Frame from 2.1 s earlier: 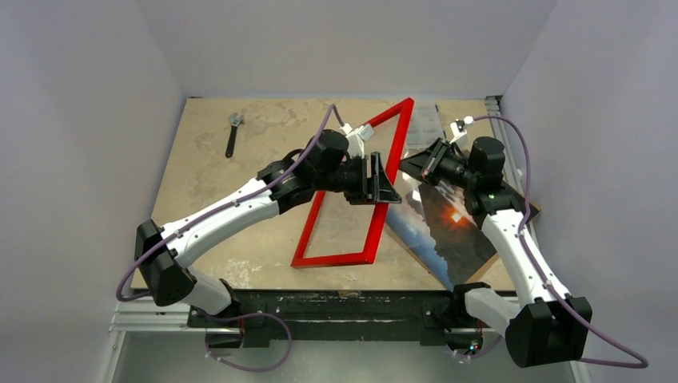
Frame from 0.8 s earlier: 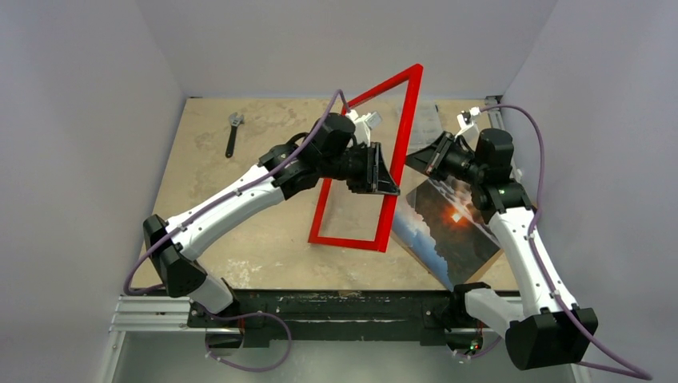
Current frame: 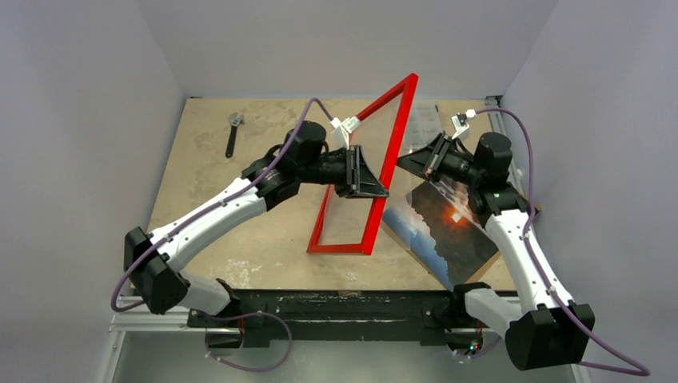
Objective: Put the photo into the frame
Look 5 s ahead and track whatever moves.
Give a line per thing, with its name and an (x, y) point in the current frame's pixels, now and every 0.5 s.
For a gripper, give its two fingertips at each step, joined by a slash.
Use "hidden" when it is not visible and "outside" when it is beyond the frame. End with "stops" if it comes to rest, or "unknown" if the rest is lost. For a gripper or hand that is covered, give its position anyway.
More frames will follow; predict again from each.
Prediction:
red wooden picture frame: (358, 178) (348, 162) (349, 151) (351, 151) (349, 160) (337, 165) (325, 170) (316, 175) (309, 179) (298, 184) (304, 176)
clear plastic sheet: (376, 186) (379, 184) (393, 176) (402, 172) (403, 174) (403, 178) (403, 182) (404, 185) (404, 185) (408, 182) (406, 180)
robot's left gripper: (384, 193)/(387, 192) (367, 171)/(369, 170) (358, 157)/(359, 155) (359, 154)/(359, 152) (355, 156)/(355, 153) (344, 160)/(345, 157) (330, 165)/(333, 162) (311, 177)/(323, 167) (298, 185)/(309, 175) (289, 204)/(303, 193) (287, 212)/(290, 209)
robot's right gripper: (395, 160)/(395, 160) (397, 160)/(397, 160) (423, 138)/(423, 138) (439, 139)/(439, 139) (437, 144)/(437, 144) (433, 151)/(433, 151) (431, 153)/(431, 153) stops

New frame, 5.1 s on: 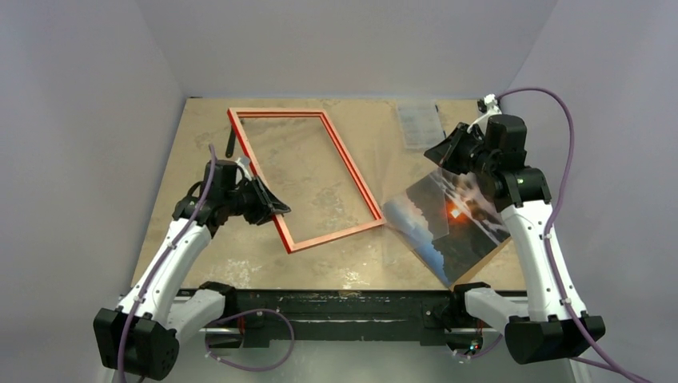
red wooden picture frame: (306, 173) (303, 182) (314, 193) (317, 192) (316, 196) (316, 198) (314, 195) (321, 197) stops
clear plastic sheet: (406, 180) (403, 169) (402, 166) (402, 167) (402, 169) (402, 169) (401, 169) (400, 169) (400, 169) (399, 170) (395, 172)
robot's left gripper: (283, 213)/(287, 210) (268, 215)/(272, 212) (272, 220)/(275, 217) (266, 216)/(271, 214) (255, 224)/(270, 222) (249, 226)/(265, 223) (261, 229)/(264, 228) (267, 230)/(270, 230) (264, 232)/(267, 232) (252, 223)/(279, 225) (268, 208)/(295, 206)
robot's right gripper: (427, 151)/(427, 151) (428, 136)/(428, 136) (429, 134)/(429, 134) (428, 137)/(428, 137) (426, 140)/(426, 140) (426, 141)/(426, 141) (424, 142)/(424, 142) (423, 141)/(423, 141) (423, 141)/(423, 141) (421, 142)/(421, 142) (413, 145)/(413, 145)

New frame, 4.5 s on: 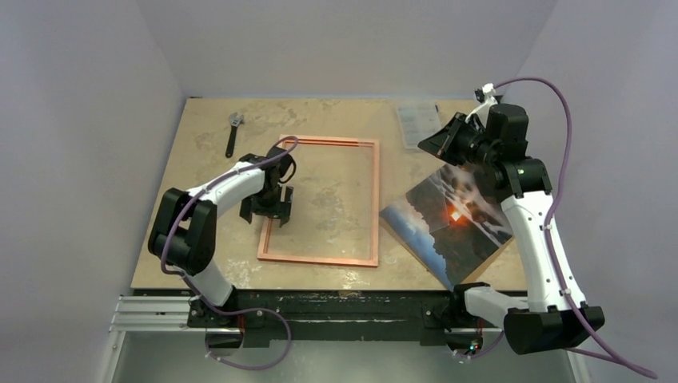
clear plastic sheet: (399, 170) (395, 172) (412, 170) (413, 174) (385, 185) (371, 195) (372, 200) (373, 201) (373, 201) (371, 202) (361, 205)
robot's left gripper: (253, 223)/(279, 225) (269, 207)/(295, 205) (273, 209)/(298, 206) (272, 218)/(297, 215) (271, 222)/(297, 219) (266, 220)/(292, 216) (271, 225)/(296, 219) (302, 229)/(321, 218) (308, 225)/(326, 214) (309, 215)/(328, 204) (291, 213)/(314, 205)
robot's right gripper: (421, 142)/(421, 142) (413, 146)/(413, 146) (442, 124)/(442, 124) (425, 138)/(425, 138) (382, 154)/(383, 154) (333, 174)/(358, 170) (359, 166)/(384, 172) (420, 182)/(443, 197) (412, 186)/(431, 201) (400, 197)/(415, 212) (384, 219)/(401, 231)

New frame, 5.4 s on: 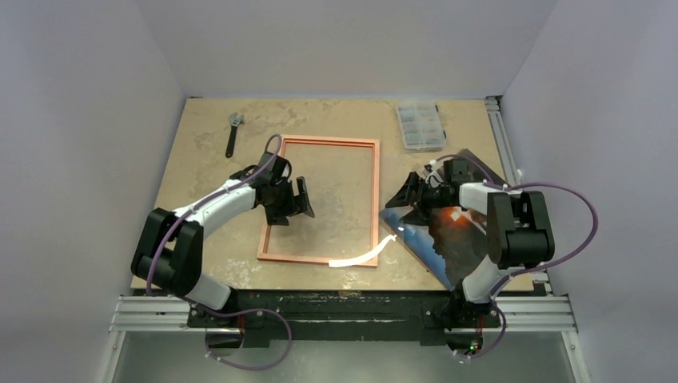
clear plastic sheet: (361, 205) (358, 205) (356, 205) (354, 205) (352, 202) (351, 179) (351, 176) (349, 175) (343, 175) (329, 176) (323, 176)
robot's left gripper: (290, 222)/(312, 215) (293, 223)/(314, 216) (294, 226)/(315, 219) (295, 226)/(316, 219) (292, 222)/(313, 215) (254, 215)/(276, 206) (263, 228)/(275, 225) (263, 233)/(279, 230) (262, 214)/(282, 205) (258, 223)/(269, 216) (258, 224)/(262, 221)
robot's right gripper: (386, 207)/(398, 220) (385, 207)/(390, 217) (381, 206)/(385, 214) (375, 210)/(377, 215) (378, 210)/(378, 210) (384, 175)/(384, 175) (385, 171)/(385, 171) (385, 171)/(385, 171) (372, 172)/(372, 172) (344, 172)/(344, 172) (337, 169)/(337, 169)

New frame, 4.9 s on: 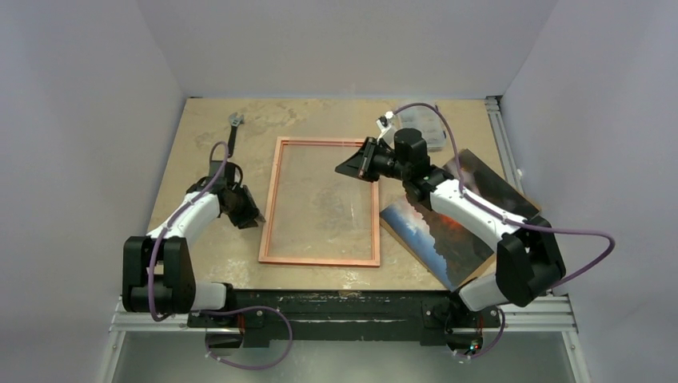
clear plastic sheet: (323, 176) (322, 180) (322, 183) (322, 187) (322, 191) (321, 190) (319, 188) (317, 188) (317, 190) (318, 194) (320, 199)
robot's right gripper: (337, 168)/(337, 168) (335, 172)/(335, 172) (335, 177)/(335, 177) (337, 182)/(337, 182) (339, 186)/(339, 186) (337, 184)/(337, 184) (333, 181)/(333, 181) (329, 182)/(329, 182) (327, 182)/(327, 182) (329, 189)/(329, 189) (336, 195)/(336, 195)

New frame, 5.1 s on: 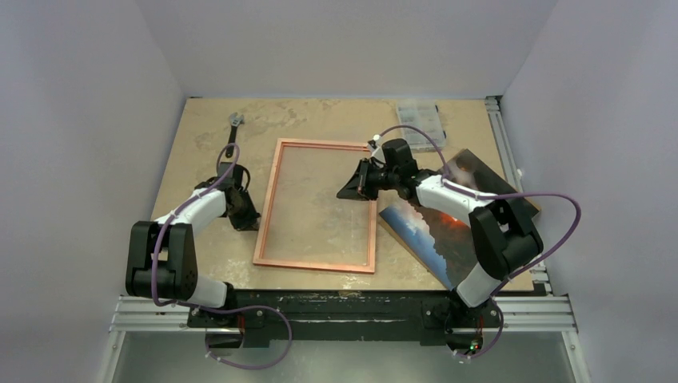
clear plastic sheet: (320, 200) (321, 204) (321, 206) (321, 206) (321, 206) (322, 206) (322, 206) (322, 206) (313, 207) stops
robot's left gripper: (258, 229)/(258, 229) (259, 229)/(259, 229) (260, 229)/(260, 229) (260, 230)/(260, 230) (260, 230)/(260, 230) (260, 230)/(260, 230) (260, 229)/(260, 229) (256, 210)/(275, 200) (260, 190)/(278, 182) (269, 192)/(287, 184) (318, 201)/(340, 194)
robot's right gripper: (337, 196)/(337, 196) (341, 203)/(341, 203) (336, 204)/(347, 210) (338, 205)/(357, 214) (341, 203)/(363, 210) (348, 202)/(374, 207) (355, 197)/(379, 203) (372, 202)/(383, 206) (363, 208)/(365, 209) (354, 203)/(369, 207) (388, 206)/(406, 213)

